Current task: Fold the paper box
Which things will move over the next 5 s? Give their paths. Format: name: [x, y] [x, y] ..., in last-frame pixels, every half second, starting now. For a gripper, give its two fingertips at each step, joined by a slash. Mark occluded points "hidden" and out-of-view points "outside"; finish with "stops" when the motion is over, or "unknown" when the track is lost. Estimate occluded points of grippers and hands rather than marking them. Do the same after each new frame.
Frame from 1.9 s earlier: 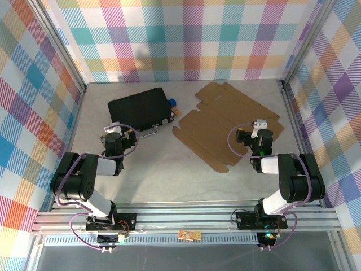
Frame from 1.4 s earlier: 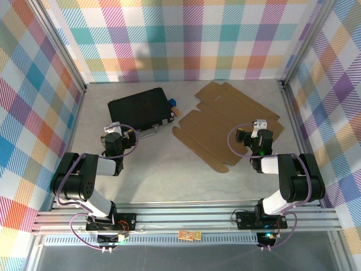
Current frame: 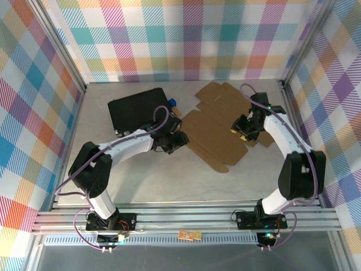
brown cardboard box: [226, 125] [226, 125] [227, 124] [224, 129] [223, 129] [212, 135] [211, 137] [210, 139] [207, 140] stops
robot's left gripper: [176, 147]/[185, 141] [191, 152]/[198, 144] [198, 153]/[205, 145] [198, 147]/[205, 140] [198, 159]/[207, 154] [176, 161]/[185, 159] [177, 155]/[188, 153] [189, 160]/[199, 158] [191, 161]/[201, 158] [220, 164]/[230, 156] [232, 171]/[237, 162]
robot's right gripper: [234, 130]/[240, 135] [223, 138]/[228, 142] [222, 142]/[227, 146] [217, 146]/[221, 150] [237, 126]/[243, 134] [270, 119]/[278, 129] [257, 139]/[265, 149] [254, 144]/[262, 153] [252, 143]/[258, 153] [251, 144]/[256, 152] [250, 144]/[255, 152]

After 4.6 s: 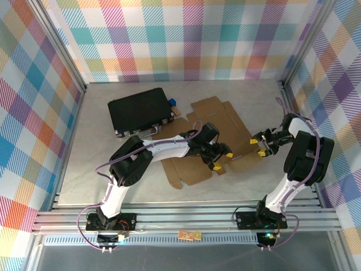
brown cardboard box: [207, 141] [206, 140] [209, 136] [204, 129] [184, 128] [176, 126] [175, 124] [206, 117] [238, 91] [228, 91] [218, 98]
robot's left gripper: [221, 167]/[231, 157] [234, 168]/[237, 162] [243, 154]/[243, 154] [235, 131]/[235, 131] [209, 121]/[209, 121] [205, 118]/[205, 118] [203, 116]/[203, 116] [169, 97]/[173, 84] [156, 91]/[159, 77] [147, 98]/[149, 84] [135, 118]/[140, 107]
robot's right gripper: [251, 143]/[256, 152] [251, 144]/[255, 152] [276, 108]/[284, 120] [282, 80]/[288, 93] [234, 115]/[236, 131] [221, 118]/[220, 130] [216, 119]/[216, 119] [241, 90]/[241, 90] [262, 65]/[262, 65] [249, 38]/[249, 38] [184, 101]/[184, 101]

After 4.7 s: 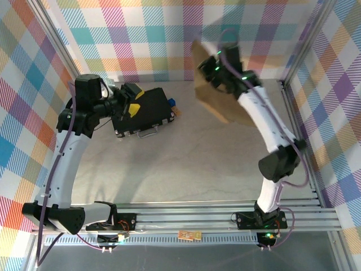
brown cardboard box: [223, 92] [214, 102] [206, 112] [200, 118] [199, 119] [198, 119] [195, 120] [193, 122] [191, 123] [191, 124] [191, 126]
robot's left gripper: [139, 105]/[142, 92] [142, 122]/[145, 111] [169, 111]/[170, 97] [177, 110]/[180, 94] [183, 112]/[184, 98] [184, 106]/[184, 99] [185, 106]/[185, 100] [178, 102]/[178, 102] [171, 101]/[171, 101] [169, 103]/[169, 103] [170, 104]/[170, 104]
robot's right gripper: [202, 67]/[202, 68] [187, 99]/[187, 99] [186, 92]/[186, 92] [187, 89]/[187, 89] [188, 89]/[188, 89] [189, 89]/[189, 89] [190, 92]/[190, 92] [194, 86]/[198, 100] [197, 95]/[198, 110] [195, 97]/[195, 109] [190, 94]/[190, 104]

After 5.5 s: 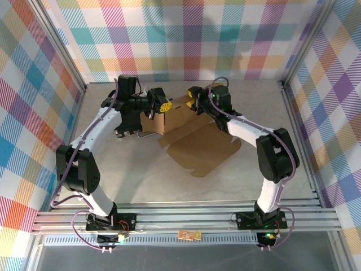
brown cardboard box: [192, 126] [190, 123] [196, 121] [197, 123] [197, 125] [201, 125] [202, 126] [205, 128] [209, 127] [212, 126] [215, 125]
robot's left gripper: [171, 105]/[171, 105] [167, 109]/[171, 96] [152, 121]/[155, 116] [154, 148]/[166, 143] [158, 137]/[170, 134] [169, 129]/[174, 128] [172, 138]/[179, 138] [174, 133]/[188, 133] [145, 128]/[155, 130] [154, 121]/[165, 127] [160, 120]/[169, 125]
robot's right gripper: [186, 91]/[186, 97] [188, 92]/[187, 92] [198, 90]/[198, 90] [199, 92]/[199, 92] [201, 94]/[201, 94] [202, 95]/[202, 96] stops

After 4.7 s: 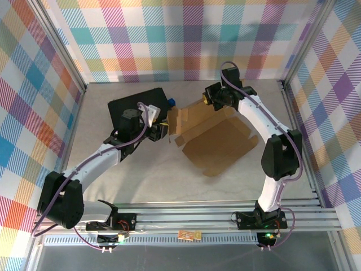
robot's left gripper: [156, 120]/[167, 125] [161, 120]/[169, 125] [153, 127]/[163, 132] [157, 129]/[165, 133] [167, 139]/[175, 144] [173, 144]/[180, 150] [181, 146]/[188, 153] [186, 142]/[193, 149] [191, 141]/[200, 148] [194, 137]/[204, 144] [191, 139]/[201, 145]
robot's right gripper: [203, 98]/[203, 98] [200, 95]/[200, 95] [195, 100]/[195, 100] [196, 103]/[196, 103] [196, 108]/[196, 108] [195, 109]/[195, 109] [195, 109]/[195, 109] [195, 109]/[195, 109] [196, 108]/[196, 108] [196, 103]/[196, 103] [199, 107]/[199, 107]

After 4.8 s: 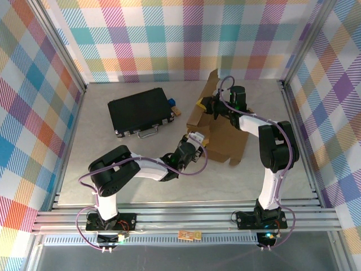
brown cardboard box: [217, 124] [220, 126] [220, 126] [219, 125] [218, 124] [218, 125] [215, 123] [214, 124] [208, 131] [201, 134] [196, 133]
robot's left gripper: [192, 137]/[202, 143] [190, 139]/[200, 145] [188, 136]/[200, 141] [185, 131]/[198, 134] [187, 130]/[193, 131] [184, 130]/[190, 131] [184, 126]/[184, 126] [185, 123]/[185, 123] [171, 117]/[172, 117] [166, 118]/[167, 118] [158, 114]/[159, 114]
robot's right gripper: [197, 104]/[197, 104] [201, 108]/[201, 109] [202, 107]/[202, 107] [204, 105]/[204, 105] [204, 104]/[204, 104] [202, 105]/[202, 105] [204, 104]/[204, 104] [200, 105]/[203, 117] [222, 86]/[231, 99] [228, 95]/[238, 107] [233, 81]/[241, 89]

